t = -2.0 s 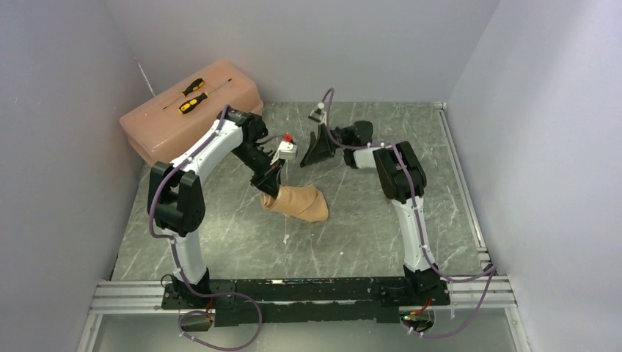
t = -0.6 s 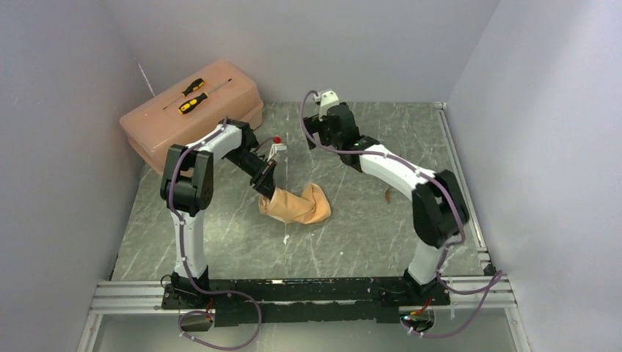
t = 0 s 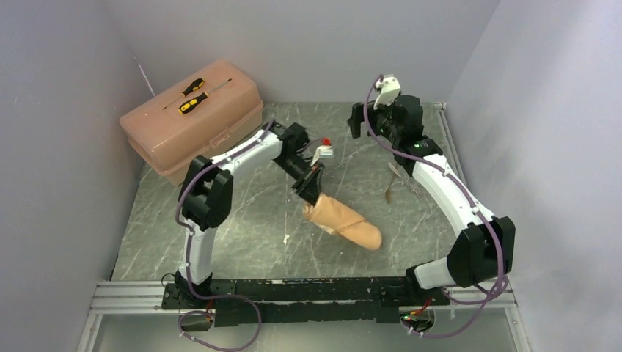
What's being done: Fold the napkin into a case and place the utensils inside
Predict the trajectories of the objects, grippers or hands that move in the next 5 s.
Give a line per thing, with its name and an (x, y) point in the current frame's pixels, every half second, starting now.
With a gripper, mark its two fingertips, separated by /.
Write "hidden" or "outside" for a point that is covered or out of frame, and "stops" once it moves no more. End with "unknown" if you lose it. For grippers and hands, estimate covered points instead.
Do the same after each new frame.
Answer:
tan cloth napkin: (343, 222) (320, 219) (308, 218) (307, 218) (307, 218) (307, 218) (308, 217) (308, 215) (303, 213) stops
robot's left gripper: (323, 207)/(323, 207) (286, 210)/(286, 210) (282, 211)/(283, 211) (280, 212)/(282, 212) (258, 195)/(265, 204) (285, 205)/(289, 216) (275, 212)/(280, 227) (275, 211)/(280, 227) (272, 192)/(280, 208) (261, 153)/(274, 171) (240, 137)/(258, 153)
robot's right gripper: (348, 121)/(375, 112) (310, 181)/(323, 171) (289, 198)/(290, 196) (293, 213)/(294, 213) (293, 212)/(293, 212) (293, 212)/(293, 212) (295, 211)/(295, 211) (309, 178)/(322, 177) (367, 152)/(392, 160) (404, 172)/(428, 183) (396, 170)/(418, 183)

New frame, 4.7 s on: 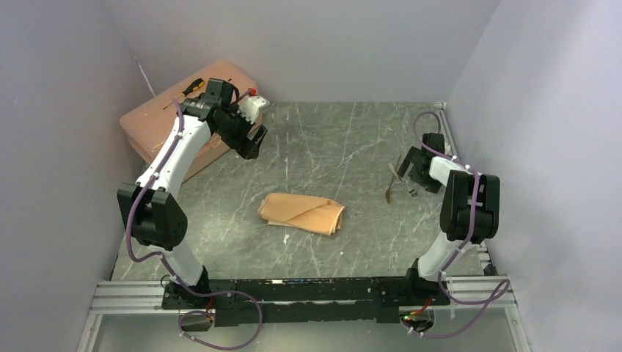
silver fork: (402, 180) (398, 180) (393, 181) (384, 183) (374, 184) (336, 178) (289, 188) (281, 182) (275, 173) (287, 167) (291, 158)
copper fork: (393, 181) (392, 181) (392, 181) (388, 183) (380, 188) stops
robot's left gripper: (240, 140)/(258, 156) (240, 135)/(259, 151) (244, 138)/(263, 153) (246, 140)/(265, 154) (249, 142)/(267, 155) (267, 150)/(276, 167) (271, 162)/(269, 186) (269, 180)/(269, 182) (264, 170)/(264, 170) (266, 158)/(266, 158) (270, 142)/(270, 142)
robot's right gripper: (403, 176)/(425, 189) (391, 173)/(411, 185) (383, 181)/(395, 188) (382, 187)/(383, 188) (377, 187)/(377, 187) (331, 176)/(331, 176) (293, 186)/(293, 186) (285, 183)/(285, 183) (294, 162)/(314, 154) (303, 144)/(318, 151) (302, 151)/(309, 158)

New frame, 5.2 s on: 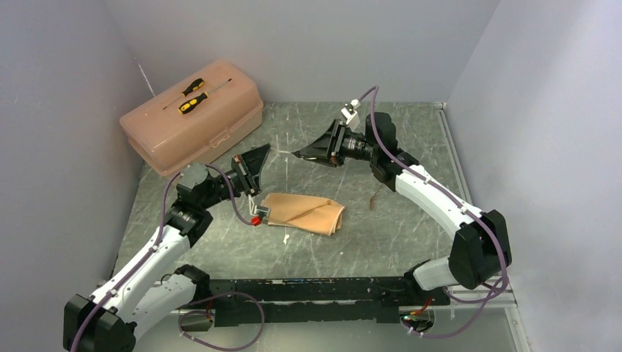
silver fork: (292, 154) (295, 158) (296, 159) (295, 159) (294, 157) (297, 157) (315, 169) (328, 208) (329, 213) (326, 216) (318, 214)
robot's left gripper: (271, 147)/(271, 147) (271, 150)/(271, 151) (273, 152)/(273, 152) (273, 149)/(273, 149) (273, 146)/(273, 146) (273, 144)/(273, 144) (269, 152)/(264, 174) (256, 195)/(256, 204) (258, 203)/(259, 210) stops
robot's right gripper: (301, 151)/(305, 155) (305, 151)/(305, 151) (311, 151)/(314, 156) (310, 155)/(312, 157) (305, 155)/(309, 161) (304, 157)/(305, 158) (332, 167)/(332, 167) (353, 218)/(353, 218) (351, 219)/(351, 219) (345, 216)/(345, 216) (336, 216)/(336, 216)

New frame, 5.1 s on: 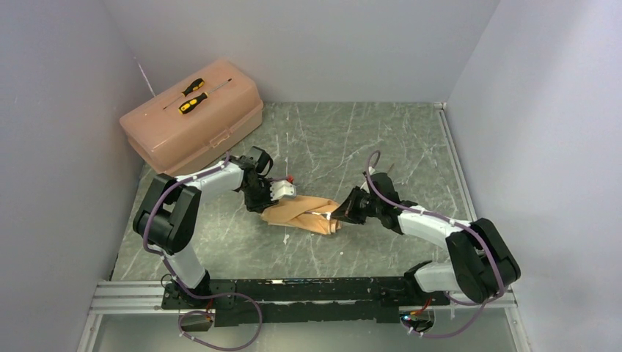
copper fork: (381, 188) (381, 188) (381, 188) (381, 188) (381, 188) (381, 188) hidden hidden (292, 174) (282, 185) (282, 175)
robot's left gripper: (261, 206)/(262, 212) (261, 207)/(262, 213) (261, 207)/(262, 213) (261, 207)/(262, 213) (260, 205)/(261, 218) (249, 190)/(254, 210) (244, 169)/(253, 189) (249, 145)/(257, 170) (255, 146)/(257, 176) (258, 160)/(256, 181) (254, 173)/(254, 173)
robot's right gripper: (332, 215)/(332, 215) (330, 209)/(331, 210) (328, 209)/(329, 210) (319, 209)/(322, 210) (321, 195)/(344, 202) (363, 186)/(388, 194) (373, 198)/(375, 198) (339, 183)/(339, 183) (312, 201)/(312, 201) (298, 202)/(298, 202) (290, 196)/(303, 178)

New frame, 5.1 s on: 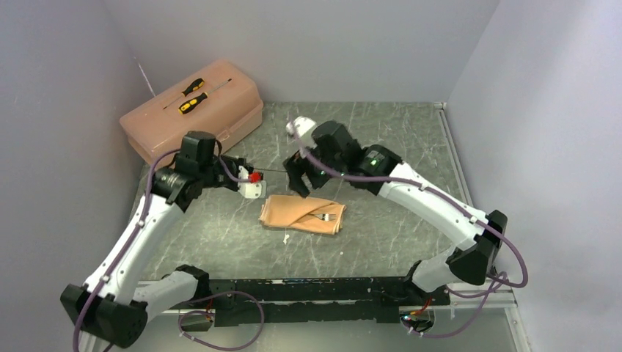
copper fork: (282, 172) (290, 167) (291, 164) (292, 167) (333, 196) (342, 215) (335, 216) (324, 214) (313, 211) stops
robot's left gripper: (252, 166)/(252, 167) (258, 152)/(258, 152) (257, 145)/(257, 145) (262, 147)/(255, 163) (256, 190)/(250, 212) (257, 202)/(251, 219) (262, 206)/(258, 219) (263, 206)/(258, 219) (263, 207)/(258, 219) (261, 204)/(255, 222) (228, 169)/(236, 192)
robot's right gripper: (291, 185)/(309, 169) (312, 159)/(329, 164) (309, 163)/(312, 166) (315, 167)/(315, 167) (364, 198)/(364, 198) (371, 216)/(372, 216) (364, 217)/(364, 217) (352, 213)/(352, 214) (333, 209)/(334, 210) (324, 207)/(336, 212) (350, 179)/(375, 184)

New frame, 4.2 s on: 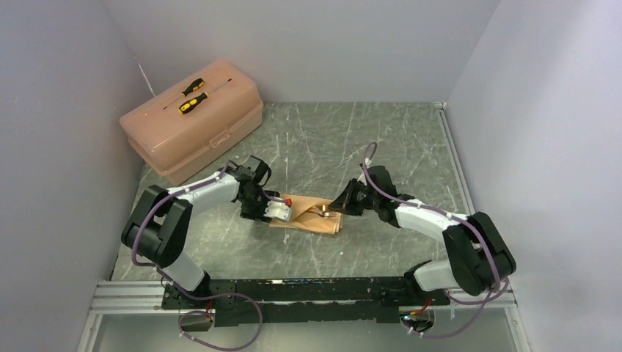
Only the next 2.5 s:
robot's left gripper: (263, 207)/(258, 219) (254, 194)/(250, 216) (217, 168)/(232, 185) (212, 182)/(233, 189) (209, 181)/(231, 187) (205, 172)/(228, 177)
robot's right gripper: (329, 207)/(330, 207) (325, 201)/(345, 207) (375, 164)/(401, 173) (408, 176)/(432, 188) (404, 175)/(430, 184) (403, 171)/(429, 178)

